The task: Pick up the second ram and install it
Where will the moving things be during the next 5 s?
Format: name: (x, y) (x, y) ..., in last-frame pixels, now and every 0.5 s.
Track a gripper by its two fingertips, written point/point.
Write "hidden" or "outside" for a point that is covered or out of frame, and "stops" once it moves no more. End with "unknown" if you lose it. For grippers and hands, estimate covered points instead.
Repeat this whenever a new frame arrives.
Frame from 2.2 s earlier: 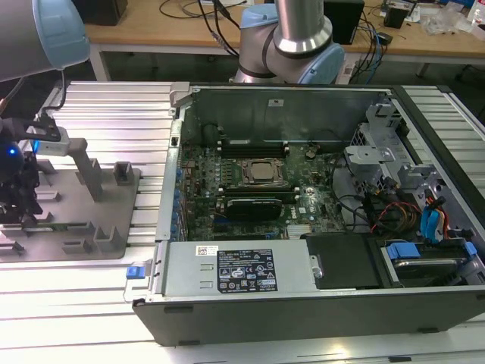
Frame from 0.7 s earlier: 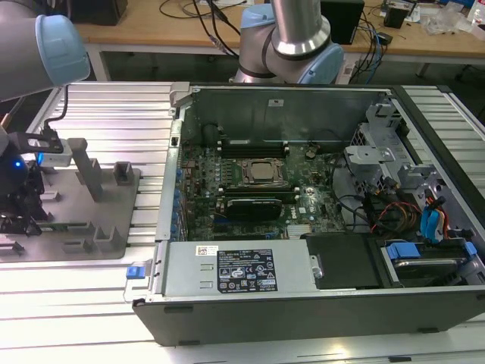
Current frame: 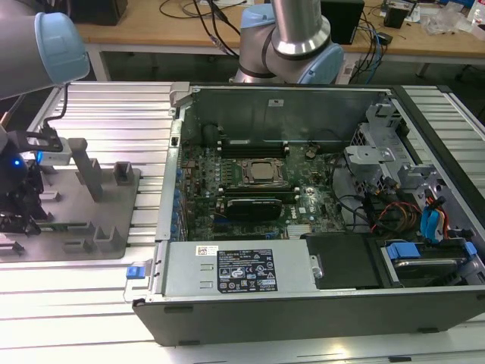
green RAM stick: (48, 227) (48, 227) (48, 227) (48, 227) (48, 227) (47, 226) (45, 225) (43, 223) (36, 213) (29, 203) (22, 192)
gripper: (35, 231)/(30, 244) (34, 231)/(29, 243) (35, 233)/(31, 241) (34, 235)/(33, 238) (34, 235)/(33, 238) (33, 237)/(33, 237) (33, 237)/(33, 237) (31, 233)/(31, 233) (26, 227)/(26, 227) (18, 217)/(18, 217) (8, 204)/(8, 204)

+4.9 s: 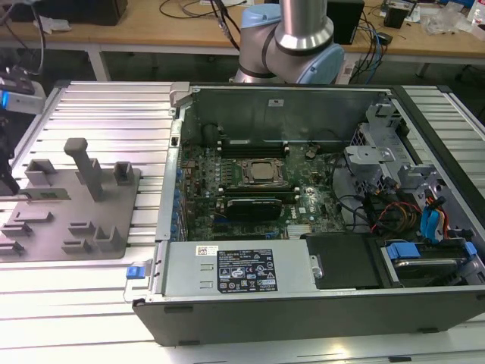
green RAM stick: (23, 195) (17, 179) (10, 162) (4, 146) (0, 133) (0, 128) (0, 126) (0, 126) (12, 126) (30, 126) (55, 126)
gripper: (10, 207)/(10, 207) outside outside outside outside outside outside outside outside (13, 133)/(13, 133) (40, 133)/(40, 133)

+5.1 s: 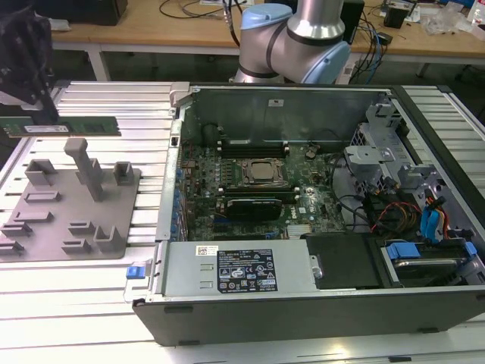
green RAM stick: (60, 126) (89, 126) (117, 127) (143, 127) (169, 127) (197, 127) (222, 127) (246, 127) (268, 131) (277, 132) (276, 133)
gripper: (45, 133)/(45, 133) (68, 133)/(68, 133) (98, 133)/(98, 133) (125, 133)/(125, 133) (155, 134)/(155, 134) (180, 134)/(180, 134) (210, 134)/(210, 134) (234, 134)/(234, 134) (260, 136)/(260, 136) (267, 139)/(267, 139) (266, 139)/(266, 139)

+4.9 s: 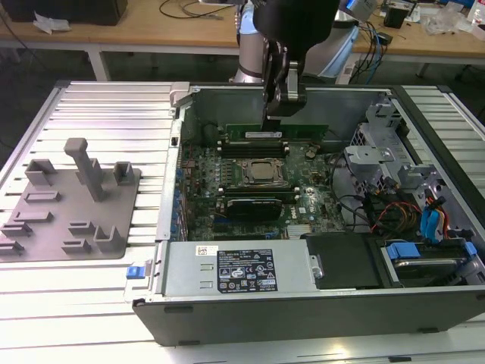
green RAM stick: (277, 133) (275, 134) (274, 136) (272, 139) (270, 142) (270, 146) (269, 147) (267, 149) stops
gripper: (266, 138)/(266, 138) (265, 137)/(265, 137) (263, 143)/(263, 143) (262, 143)/(262, 143) (260, 148)/(260, 148) (259, 152)/(259, 152) (258, 153)/(258, 153) (257, 155)/(257, 155) stops

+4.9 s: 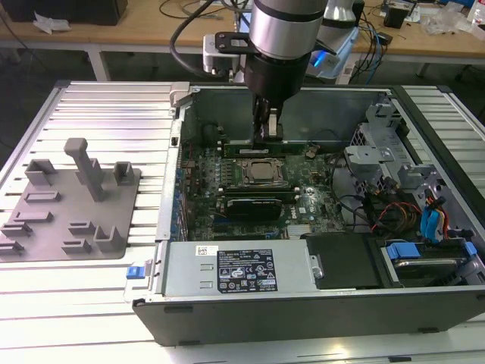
green RAM stick: (264, 151) (264, 152) (263, 153) (263, 154) (262, 155) (262, 160) (262, 165) (262, 170) (262, 175) (261, 178) (261, 179)
gripper: (255, 156)/(255, 156) (254, 160)/(254, 160) (254, 162)/(254, 162) (254, 162)/(254, 162) (254, 162)/(254, 162) (253, 164)/(253, 164) (253, 169)/(253, 169) (253, 175)/(253, 175) (252, 181)/(252, 181) (252, 184)/(252, 184) (252, 186)/(252, 186)

